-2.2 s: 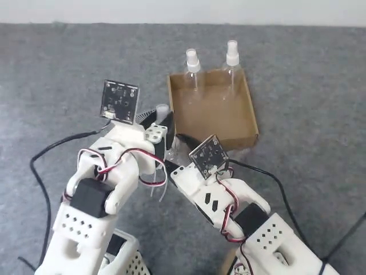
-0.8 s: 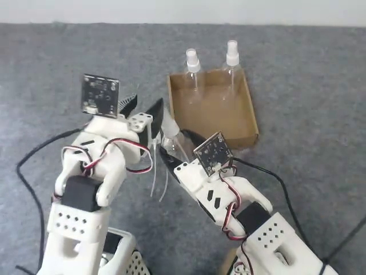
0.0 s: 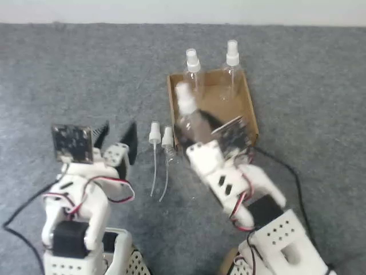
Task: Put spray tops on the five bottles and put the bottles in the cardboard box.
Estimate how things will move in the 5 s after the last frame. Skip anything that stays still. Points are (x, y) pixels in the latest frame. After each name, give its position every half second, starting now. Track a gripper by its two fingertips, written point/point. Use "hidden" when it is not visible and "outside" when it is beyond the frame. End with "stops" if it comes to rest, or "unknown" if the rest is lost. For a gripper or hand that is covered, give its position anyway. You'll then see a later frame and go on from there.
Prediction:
clear plastic bottle: (194, 131) (192, 103) (196, 101) (200, 100) (202, 101) (200, 105) (201, 106) (200, 107) stops
white spray top: (186, 101) (186, 67) (192, 69) (199, 71) (202, 75) (201, 80) (203, 81) hidden hidden hidden hidden
left gripper: (108, 121)/(135, 121) (130, 130)/(165, 140) (121, 127)/(144, 134) (112, 124)/(123, 127) (106, 122)/(110, 123) stops
right gripper: (174, 124)/(200, 110) (173, 92)/(200, 81) (178, 89)/(204, 81) (184, 86)/(208, 80) (187, 86)/(210, 83) (187, 91)/(210, 87) (189, 91)/(210, 88) (188, 93)/(210, 89) (186, 96)/(211, 89) (184, 89)/(210, 83) (186, 76)/(213, 72)

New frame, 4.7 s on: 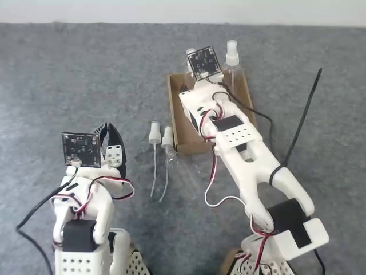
clear plastic bottle: (222, 162) (222, 162) (222, 162) (222, 162) (222, 162) (222, 162) (222, 162) hidden hidden (321, 157) (320, 159)
left gripper: (106, 122)/(110, 123) (106, 122)/(110, 123) (108, 124)/(111, 124) (108, 124)/(111, 124) (108, 124)/(111, 124) (108, 124)/(111, 124) (108, 124)/(111, 124) (108, 124)/(111, 124) (112, 125)/(116, 125) (119, 129)/(125, 129) (133, 141)/(142, 141)
right gripper: (183, 85)/(209, 79) (188, 69)/(215, 66) (216, 129)/(237, 121) (216, 141)/(235, 131) (215, 153)/(232, 141) (216, 164)/(226, 148) (227, 168)/(233, 153) (252, 166)/(262, 153) (287, 167)/(299, 155) (315, 170)/(330, 157) (315, 171)/(329, 158)

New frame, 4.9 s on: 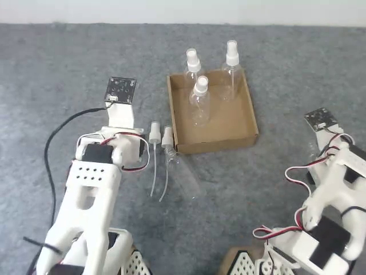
white spray top: (154, 147) (154, 147) (152, 147) (144, 148) (132, 151) (131, 152) (127, 152) (121, 164) (120, 163) (118, 157) (94, 81)
left gripper: (132, 143)/(140, 143) (137, 134)/(150, 133) (140, 130)/(156, 129) (138, 133)/(153, 133) (129, 135)/(142, 136) (130, 135)/(142, 137) (127, 134)/(139, 135) (124, 143)/(136, 144) (123, 141)/(136, 142) (121, 131)/(135, 131) (89, 69)/(107, 65)
right gripper: (315, 171)/(329, 158) (315, 170)/(330, 158) (316, 170)/(330, 157) (315, 170)/(330, 157) (315, 172)/(329, 159) (315, 172)/(329, 159) (314, 171)/(329, 158) (311, 165)/(326, 153) (303, 163)/(318, 151) (303, 149)/(319, 137) (190, 150)/(207, 133)

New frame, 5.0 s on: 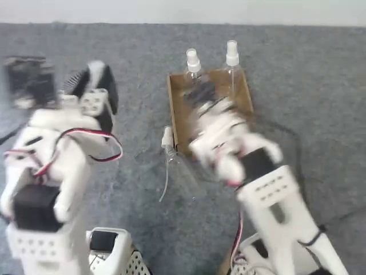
clear plastic bottle: hidden hidden hidden (170, 148) (171, 146) (173, 142) (175, 138) (177, 136) (179, 136) (185, 120) (188, 103)
white spray top: (94, 81) (107, 84) (120, 86) (133, 89) (138, 102) (149, 110) (156, 111) (160, 110) (162, 111) (170, 91) (176, 69)
left gripper: (89, 69)/(107, 65) (100, 72)/(117, 68) (111, 74)/(128, 70) (122, 77)/(138, 72) (127, 91)/(142, 87) (138, 100)/(154, 98) (132, 94)/(152, 93) (126, 86)/(150, 85) (113, 87)/(138, 85) (118, 105)/(148, 109) (144, 129)/(181, 144)
right gripper: (190, 150)/(207, 133) (177, 155)/(196, 135) (165, 159)/(186, 137) (153, 164)/(175, 140) (151, 150)/(171, 129) (150, 145)/(170, 123) (153, 138)/(176, 120) (155, 133)/(179, 119) (157, 131)/(181, 117) (164, 112)/(190, 100) (168, 93)/(196, 83)

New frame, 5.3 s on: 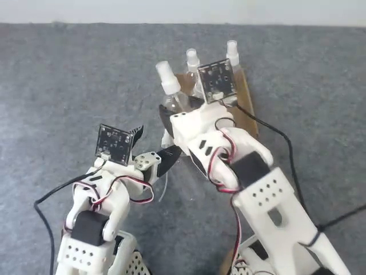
clear plastic bottle: (181, 113) (202, 104) (219, 110) (237, 100) (239, 98) (235, 100) (235, 102) (236, 103) stops
white spray top: (169, 80) (195, 69) (214, 79) (236, 70) (238, 70) (235, 73) (235, 76) (236, 78) (239, 78) (244, 79) (243, 79)
left gripper: (144, 125)/(182, 146) (136, 126)/(170, 138) (117, 122)/(126, 124) (112, 120)/(116, 120) stops
right gripper: (160, 105)/(189, 96) (182, 90)/(212, 83) (201, 97)/(229, 92) (223, 85)/(248, 83) (225, 83)/(250, 82) (223, 85)/(247, 84) (223, 87)/(247, 87) (223, 89)/(248, 89) (225, 88)/(252, 89) (229, 88)/(257, 89) (230, 81)/(258, 83)

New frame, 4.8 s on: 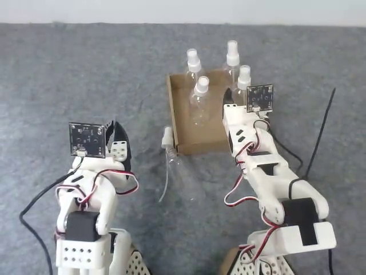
clear plastic bottle: (185, 175) (185, 175) (185, 175) hidden hidden hidden (217, 159) (278, 160) (326, 162) (323, 162) (321, 162)
white spray top: (166, 152) (166, 152) (166, 152) (166, 152) (166, 152) (158, 151) (158, 151) (157, 151) (154, 151) (141, 153) (133, 154)
left gripper: (113, 120)/(116, 120) (113, 120)/(116, 120) (104, 116)/(108, 116) (86, 112)/(95, 110) (81, 109)/(93, 108) (81, 109)/(93, 108) (108, 116)/(124, 116) (131, 126)/(148, 128) (148, 134)/(166, 137) (141, 135)/(155, 137) (137, 135)/(149, 137)
right gripper: (229, 88)/(257, 89) (231, 71)/(260, 73) (198, 126)/(224, 116) (167, 182)/(189, 163) (172, 181)/(192, 166) (173, 178)/(190, 166) (217, 175)/(234, 158) (275, 175)/(292, 159) (320, 175)/(337, 161) (317, 176)/(334, 162) (316, 177)/(333, 163)

